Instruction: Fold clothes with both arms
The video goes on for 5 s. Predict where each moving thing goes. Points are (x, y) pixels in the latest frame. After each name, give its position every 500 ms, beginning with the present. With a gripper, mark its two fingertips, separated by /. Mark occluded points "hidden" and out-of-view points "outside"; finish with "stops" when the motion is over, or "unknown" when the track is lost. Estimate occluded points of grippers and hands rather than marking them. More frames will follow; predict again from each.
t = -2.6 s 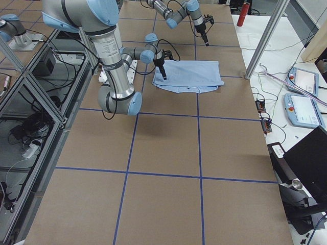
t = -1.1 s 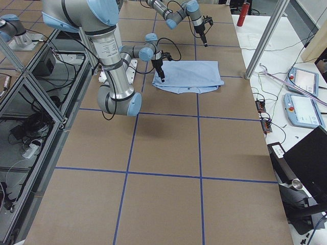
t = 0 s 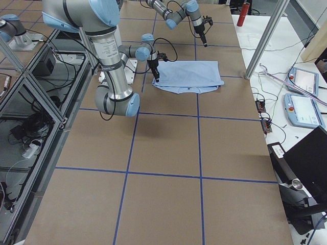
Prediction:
light blue shirt: (188, 76) (188, 76) (187, 77) (185, 78) (184, 79) (183, 80) stops
robot's right gripper: (156, 80)/(158, 82) (158, 82)/(158, 82) (162, 82)/(162, 82) (156, 91)/(156, 91) (153, 90)/(154, 93) (166, 79)/(167, 87) (174, 78)/(174, 86) (176, 81)/(177, 88) (174, 86)/(175, 93) (172, 87)/(173, 93) (171, 89)/(172, 95)

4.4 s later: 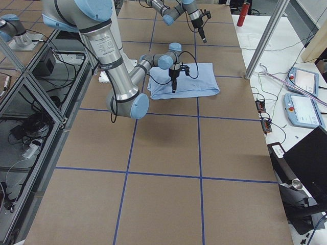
robot's right gripper: (172, 86)/(173, 93) (171, 89)/(172, 95) (170, 89)/(171, 95) (169, 89)/(171, 95) (169, 90)/(170, 96) (170, 93)/(172, 99) (173, 94)/(175, 100) (167, 88)/(169, 95) (163, 88)/(166, 95) (163, 91)/(166, 98) (165, 93)/(168, 99)

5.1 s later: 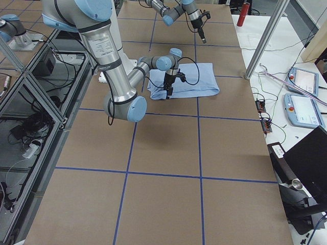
robot's left gripper: (204, 40)/(205, 43) (204, 40)/(205, 44) (204, 40)/(205, 44) (204, 40)/(205, 44) (204, 41)/(205, 44) (204, 41)/(205, 45) (204, 41)/(205, 44) (204, 41)/(205, 44) (204, 41)/(205, 45) (204, 42)/(205, 45) (193, 49)/(196, 52)
robot's right gripper: (166, 94)/(168, 100) (171, 97)/(174, 103) (176, 96)/(180, 103) (184, 86)/(188, 93) (185, 87)/(187, 92) (182, 88)/(184, 92) (181, 90)/(182, 91) (183, 93)/(184, 93) (184, 97)/(185, 99) (192, 86)/(196, 94) (197, 76)/(200, 86)

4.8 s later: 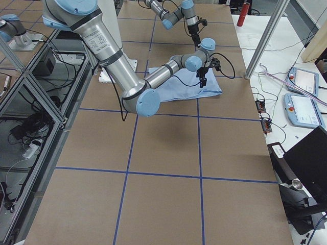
light blue shirt: (183, 82) (183, 82) (183, 82) (183, 82) (183, 82) (183, 82) (183, 82) (183, 82) (184, 82) (188, 80) (192, 78)
robot's left gripper: (199, 45)/(201, 48) (195, 53)/(198, 57) (207, 55)/(209, 60) (212, 57)/(213, 62) (213, 59)/(214, 64) (212, 61)/(213, 65) (210, 62)/(212, 66) (209, 64)/(210, 67) (209, 66)/(209, 67) (212, 63)/(212, 63) (220, 57)/(220, 57)

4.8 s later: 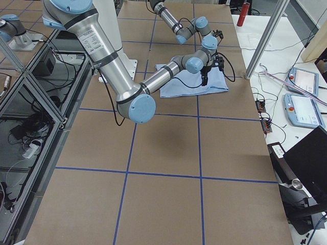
robot's left gripper: (218, 58)/(218, 58) (224, 56)/(224, 57) (227, 52)/(229, 56) (217, 47)/(219, 52) (186, 47)/(191, 49) (163, 59)/(169, 61) (162, 61)/(168, 64) (163, 62)/(168, 65) (165, 63)/(167, 65) (163, 60)/(168, 64) (163, 61)/(168, 65)
robot's right gripper: (202, 74)/(203, 85) (202, 75)/(204, 86) (203, 75)/(204, 86) (197, 74)/(198, 85) (187, 74)/(186, 86) (184, 74)/(184, 86) stops

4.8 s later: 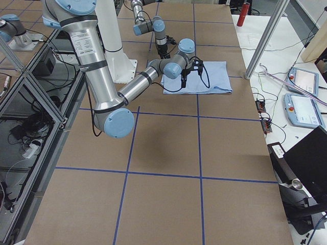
robot's left gripper: (163, 60)/(168, 65) (163, 62)/(168, 65) (166, 64)/(166, 64) (164, 58)/(164, 58) stops
robot's right gripper: (184, 76)/(183, 87) (184, 76)/(183, 87) (184, 76)/(183, 87) (180, 74)/(178, 85) (167, 74)/(162, 83) (161, 76)/(156, 84) (163, 78)/(158, 85) (164, 80)/(159, 88) (164, 80)/(159, 88) (163, 82)/(160, 86) (162, 84)/(162, 84)

